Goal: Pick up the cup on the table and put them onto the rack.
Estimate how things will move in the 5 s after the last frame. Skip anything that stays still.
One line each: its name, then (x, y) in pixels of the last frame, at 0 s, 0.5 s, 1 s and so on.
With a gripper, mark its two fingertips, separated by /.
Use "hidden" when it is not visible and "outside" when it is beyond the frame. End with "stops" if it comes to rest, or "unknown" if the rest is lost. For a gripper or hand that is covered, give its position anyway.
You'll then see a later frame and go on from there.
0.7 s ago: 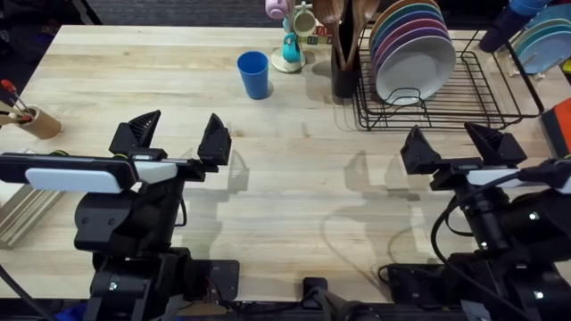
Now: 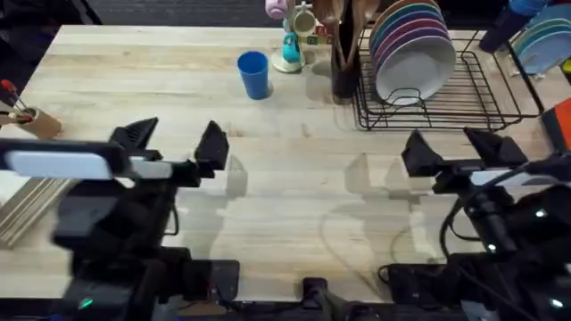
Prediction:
blue plastic cup: (253, 74) (253, 74) (253, 74) (253, 74) (253, 74) (253, 74) (253, 74) (253, 74) (251, 73) (267, 69) (308, 60)
left gripper: (158, 118)/(211, 120) outside outside outside outside (192, 34)/(242, 36) (204, 55)/(247, 56) (216, 64)/(245, 64) (231, 70)/(241, 69) (252, 64)/(258, 63) (294, 52)/(299, 50)

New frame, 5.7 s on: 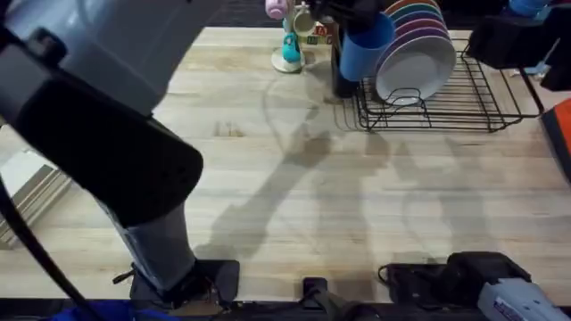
blue plastic cup: (365, 46) (380, 59) (395, 72) (392, 79) (386, 85) (381, 91) (379, 98) stops
left gripper: (352, 34)/(358, 31) (368, 48)/(374, 46) (384, 62)/(390, 61) (382, 70)/(387, 69) (376, 77)/(381, 75) (370, 84)/(376, 82) (368, 89)/(374, 87) (360, 90)/(380, 90) (347, 70)/(379, 77) (324, 46)/(366, 64) (302, 32)/(348, 59)

